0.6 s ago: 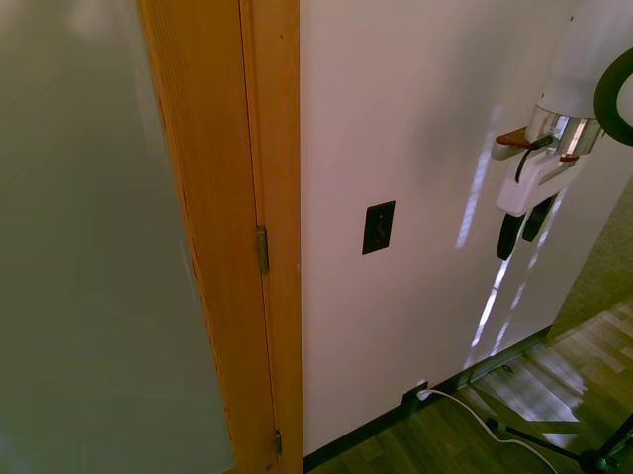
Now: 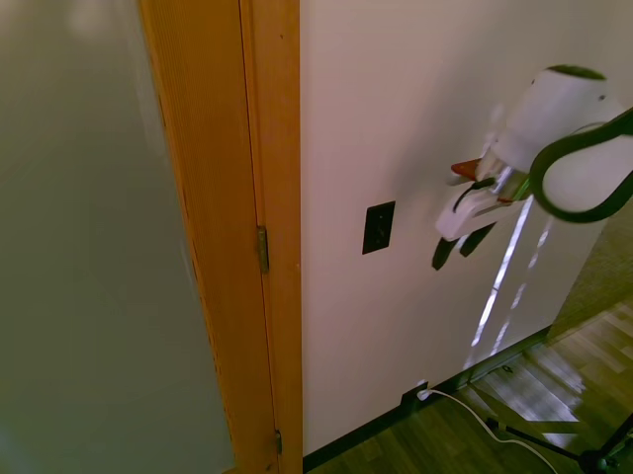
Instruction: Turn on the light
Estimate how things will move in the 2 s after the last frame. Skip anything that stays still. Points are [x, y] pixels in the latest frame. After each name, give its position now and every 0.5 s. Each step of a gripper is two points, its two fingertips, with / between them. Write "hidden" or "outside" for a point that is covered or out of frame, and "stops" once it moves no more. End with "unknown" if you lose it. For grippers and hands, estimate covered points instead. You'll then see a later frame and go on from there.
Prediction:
robot gripper: [436, 269]/[463, 255] [376, 249]/[408, 238] [372, 245]/[401, 236] [371, 244]/[388, 239] [377, 242]/[382, 240]

